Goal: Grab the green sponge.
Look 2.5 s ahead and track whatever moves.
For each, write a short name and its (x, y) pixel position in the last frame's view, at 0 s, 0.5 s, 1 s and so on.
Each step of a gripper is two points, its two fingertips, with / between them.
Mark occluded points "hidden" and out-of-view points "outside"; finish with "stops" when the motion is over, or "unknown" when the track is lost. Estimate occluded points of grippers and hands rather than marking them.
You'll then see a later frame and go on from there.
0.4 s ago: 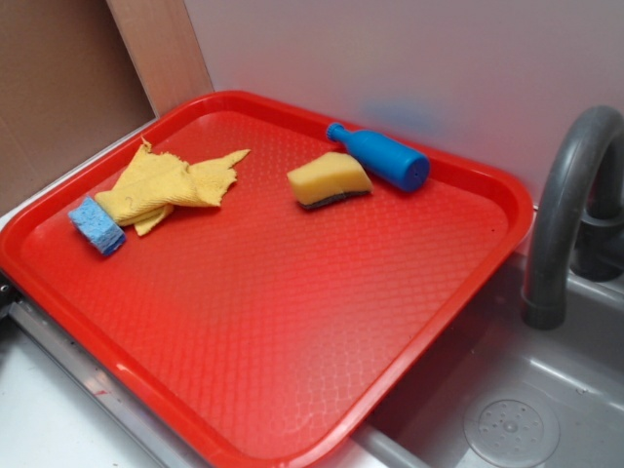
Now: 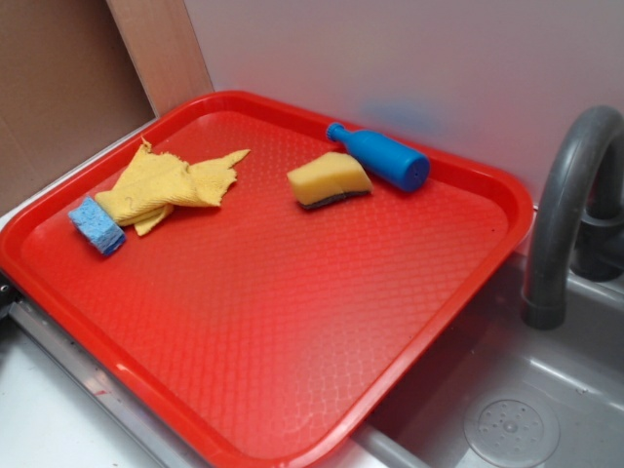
black robot gripper: outside (0, 41)/(4, 64) (118, 73)/(156, 99) (249, 128)/(302, 157) (290, 160)/(340, 193) (307, 179)/(354, 214)

